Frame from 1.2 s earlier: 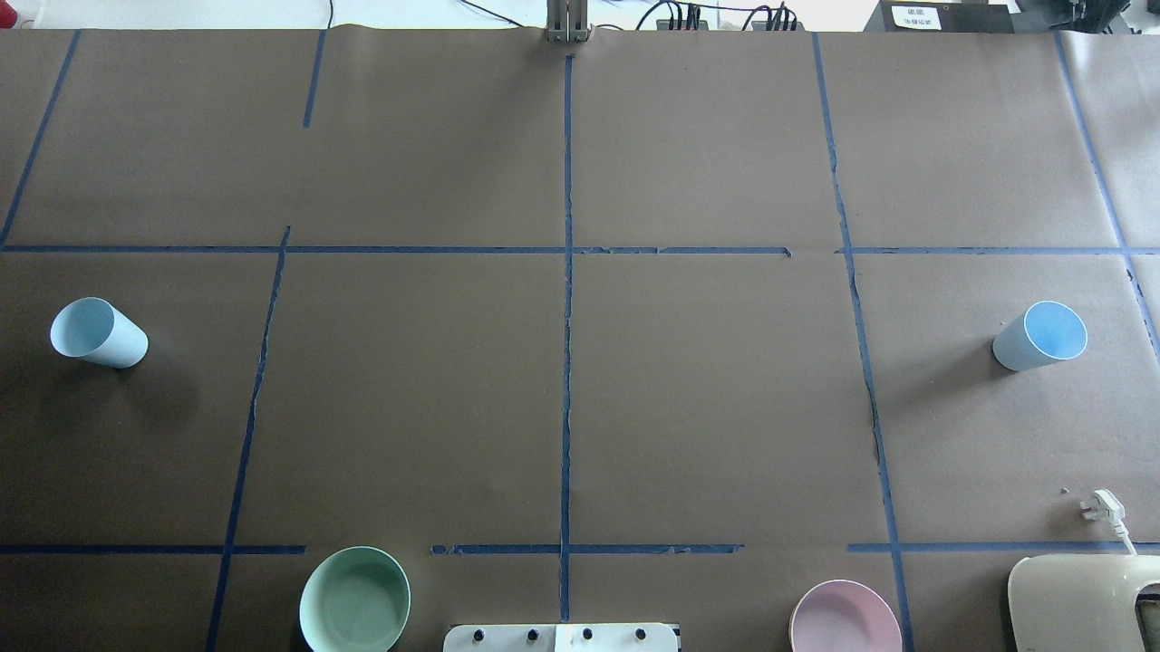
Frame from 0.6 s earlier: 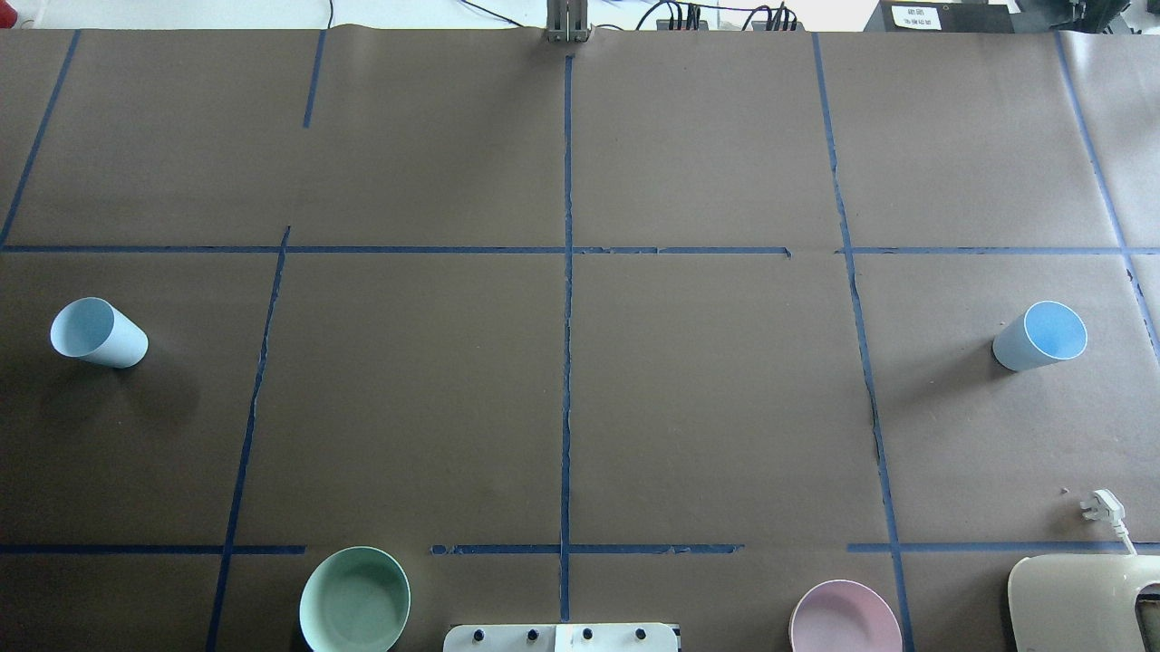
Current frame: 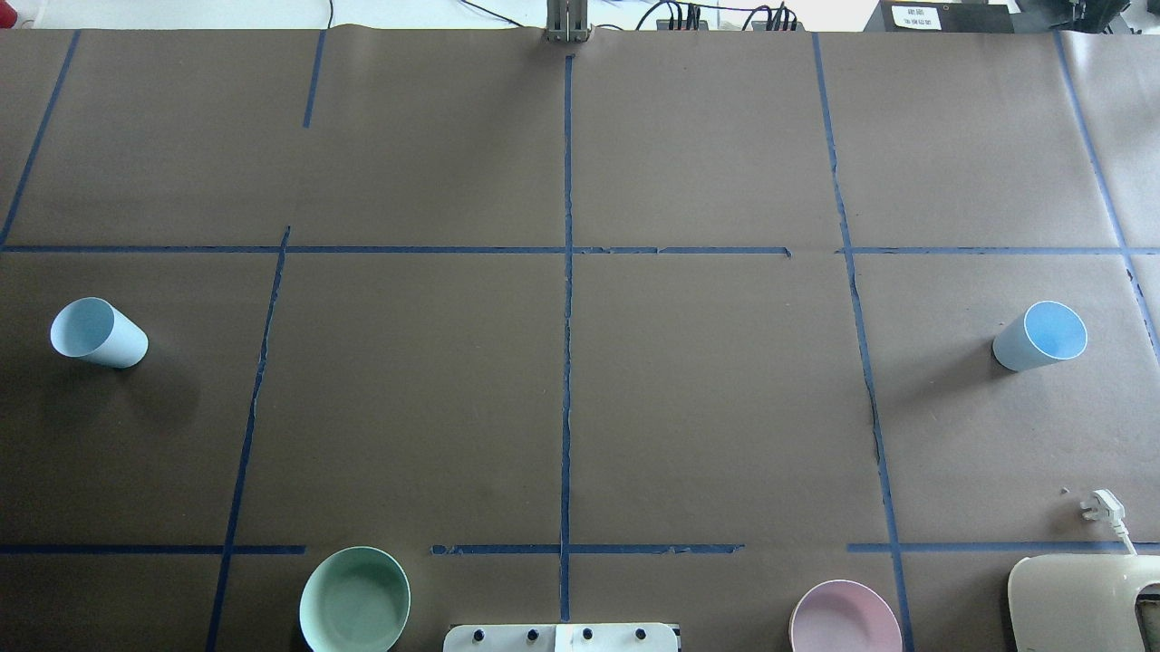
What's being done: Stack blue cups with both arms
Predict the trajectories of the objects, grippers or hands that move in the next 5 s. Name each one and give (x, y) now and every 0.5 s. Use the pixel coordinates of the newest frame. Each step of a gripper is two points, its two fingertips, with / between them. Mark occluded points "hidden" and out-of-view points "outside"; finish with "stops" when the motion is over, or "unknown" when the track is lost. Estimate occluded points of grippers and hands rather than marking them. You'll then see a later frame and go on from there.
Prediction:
pale blue cup: (98, 333) (98, 333) (98, 333) (98, 333) (98, 333) (98, 333) (105, 332) (120, 330) (194, 294) (375, 292) (536, 319)
robot's left gripper: outside outside outside outside outside/(55, 318) (22, 340)/(92, 332) (40, 347)/(90, 341) (82, 345)/(84, 345) (183, 288)/(185, 287) (407, 324)/(409, 323) (520, 332)/(522, 331)

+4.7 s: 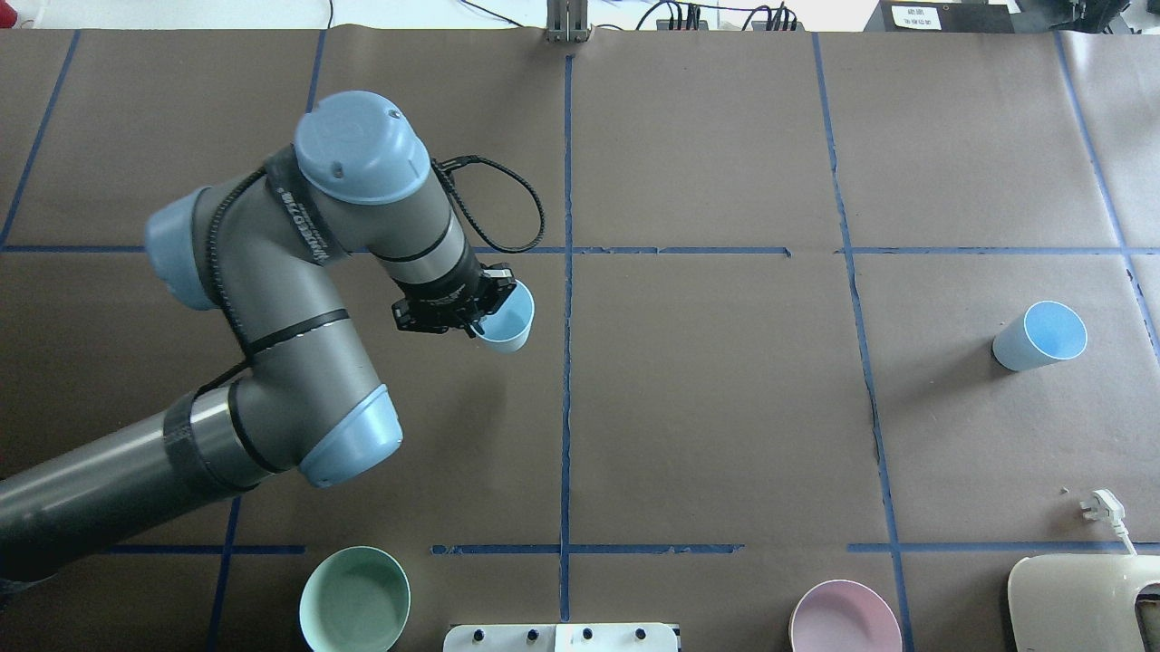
pale blue cup: (504, 315) (559, 322) (565, 328) stops
blue cup: (1040, 337) (1040, 337) (1040, 337) (1040, 337) (1040, 337) (1040, 337) (1040, 337) (1040, 337) (1038, 336) (1025, 323) (972, 262)
robot's left gripper: (467, 329)/(470, 329) (536, 337)/(539, 336) (532, 348)/(547, 343) (510, 347)/(571, 325) (454, 337)/(527, 311) (321, 341)/(408, 318) (221, 350)/(314, 331) (215, 351)/(309, 332) (213, 351)/(307, 331) (209, 350)/(303, 331) (152, 334)/(248, 324)
robot's right gripper: outside outside outside outside outside outside (1067, 317)/(1133, 325) (1042, 332)/(1107, 338) (1046, 337)/(1089, 341) (1046, 327)/(1048, 327) (986, 262)/(988, 263)

